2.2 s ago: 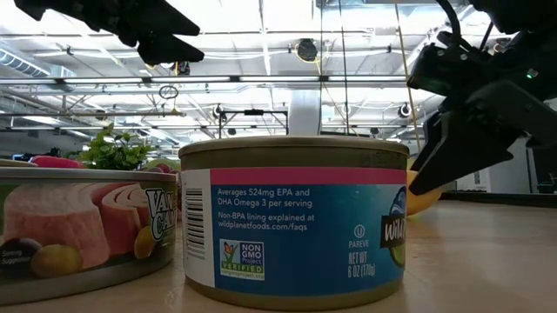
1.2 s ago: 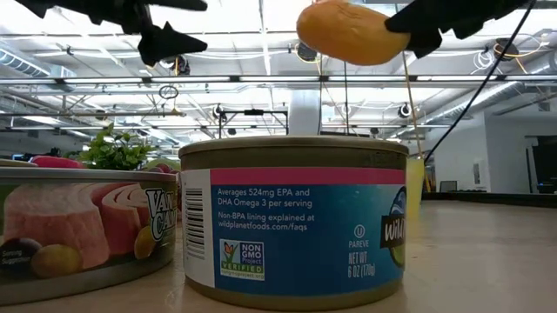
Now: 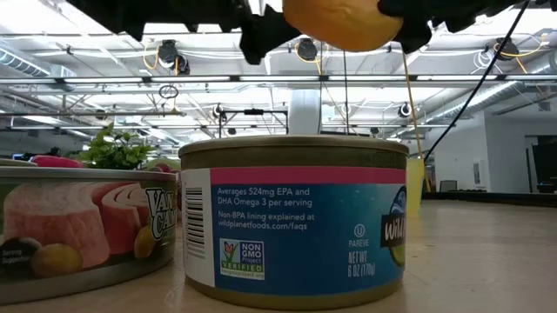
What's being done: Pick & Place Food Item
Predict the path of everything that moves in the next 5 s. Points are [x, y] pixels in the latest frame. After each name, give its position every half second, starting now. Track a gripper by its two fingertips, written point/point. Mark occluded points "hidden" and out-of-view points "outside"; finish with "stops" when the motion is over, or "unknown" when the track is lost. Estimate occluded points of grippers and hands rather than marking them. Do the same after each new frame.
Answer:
orange bread roll: [343, 18] [344, 18] [335, 22] [269, 70] [229, 131] [217, 149] hidden hidden hidden hidden hidden
robot's left gripper: [318, 20]/outside [323, 10]/outside [314, 7]/outside [252, 47]/[260, 38] [225, 120]/[235, 117] [209, 138]/[228, 134] [218, 121]/[239, 111] [153, 120]/[171, 107] [74, 129]/[98, 123] [66, 141]/[93, 144] [59, 148]/[72, 159]
robot's right gripper: [370, 14]/[358, 33] [371, 15]/[358, 34] [387, 3]/[370, 28] [404, 11]/[387, 36] [399, 5]/[383, 30] [395, 15]/[381, 38] [395, 13]/[380, 36] [396, 15]/[381, 39] [392, 4]/[378, 29] stops

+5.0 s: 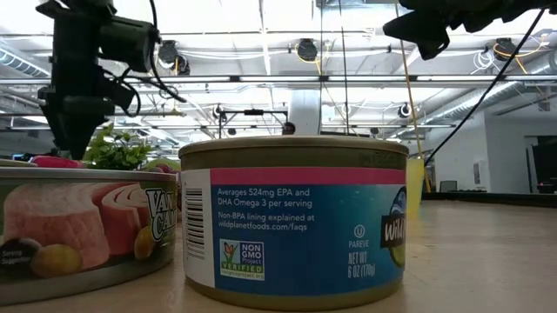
pink toy food: [57, 170] [57, 170] [59, 170] [60, 170] [67, 170] [105, 163] [138, 151] [170, 143] [197, 136] hidden hidden
robot's left gripper: [59, 148]/[72, 159] [52, 156]/[59, 165] [45, 165]/[50, 177] [50, 169]/[55, 177] [68, 173]/[77, 178] [99, 164]/[111, 165] [152, 142]/[165, 136] [190, 114]/[204, 109] [190, 135]/[207, 136] [196, 147]/[216, 147] [195, 148]/[218, 149]

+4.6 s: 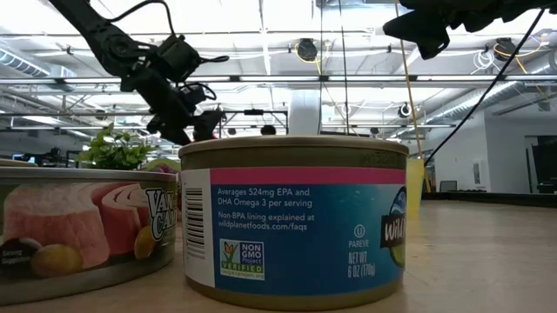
robot's left gripper: [195, 147]/[216, 148] [195, 147]/[218, 148] [210, 103]/[222, 84] [191, 101]/[191, 73] [179, 127]/[180, 92] [151, 146]/[154, 116] [173, 85]/[149, 36] [225, 66]/[178, 6] [197, 72]/outside [214, 128]/[190, 112] [234, 10]/[233, 9]
robot's right gripper: [393, 6]/[379, 31] [393, 6]/[379, 31] [394, 10]/[380, 34] [392, 4]/[378, 33] [342, 38]/[333, 61] [344, 39]/[334, 66] outside/[327, 20] [345, 21]/[326, 50] [350, 29]/[329, 54] [345, 27]/[326, 52] outside/[326, 22]

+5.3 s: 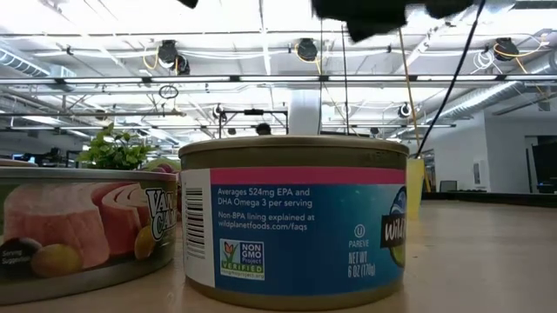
blue tuna can: [294, 223] [294, 218] [317, 210] [330, 206] [338, 206] [346, 205] [366, 181] [432, 171] stops
robot's left gripper: outside [209, 1]/[208, 0] [172, 38]/[171, 37] [164, 52]/[163, 51] [171, 37]/[170, 36] [173, 33]/[173, 33] [184, 48]/[176, 38] [192, 48]/[181, 28] [196, 44]/outside [196, 45]/[169, 0] [191, 57]/[164, 16]
robot's right gripper: [310, 4]/[298, 15] [311, 162]/[310, 162] [316, 179]/[316, 179] [309, 161]/[309, 161] [346, 148]/[346, 148] [393, 175]/[393, 175] [419, 193]/[419, 193] [418, 195]/[418, 195] [395, 115]/[395, 115] outside outside

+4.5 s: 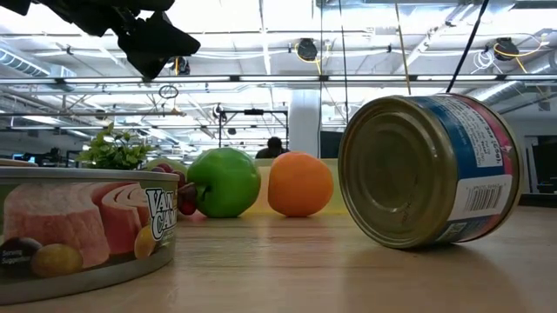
blue tuna can: [430, 171] [430, 171] [430, 171] [424, 172] [399, 154] [347, 106] [324, 90] [346, 121] hidden hidden hidden
robot's left gripper: [196, 45]/[169, 0] [191, 57]/[164, 16] [193, 57]/[167, 16] [196, 59]/[173, 21] stops
robot's right gripper: outside outside [421, 8]/[428, 73] [399, 75]/[415, 120] [366, 169]/[390, 183] [326, 161]/[346, 167] [310, 30]/[325, 40] [345, 113]/[354, 106] [372, 174]/[379, 162] [358, 179]/[367, 166] [349, 134]/[362, 135]

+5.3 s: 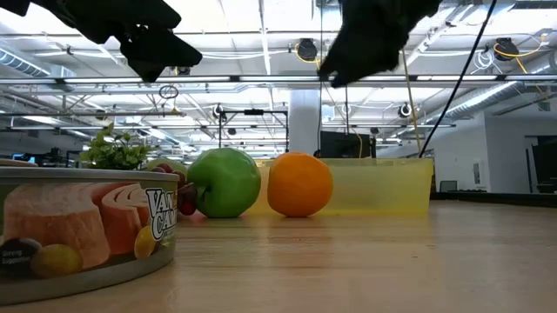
orange fruit: [300, 184] [300, 184] [269, 183] [237, 181] [203, 182] [173, 182] [166, 183] [155, 181] [134, 183] [127, 185] [136, 169]
green apple: [223, 183] [223, 183] [216, 183] [209, 183] hidden [212, 185] stops
robot's left gripper: [199, 57]/[177, 19] [207, 38]/outside [209, 33]/outside [210, 30]/outside [210, 27]/outside [201, 32]/outside [176, 71]/[134, 15] [192, 146]/[148, 129] [181, 188]/[142, 201] [168, 193]/[134, 203] [177, 184]/[143, 195]
robot's right gripper: [316, 77]/[327, 89] [300, 161]/[308, 156] [281, 176]/[292, 172] [279, 201]/[285, 196] [261, 162]/[265, 163] outside/[207, 19] outside/[212, 37] outside/[224, 31] outside/[230, 46] stops

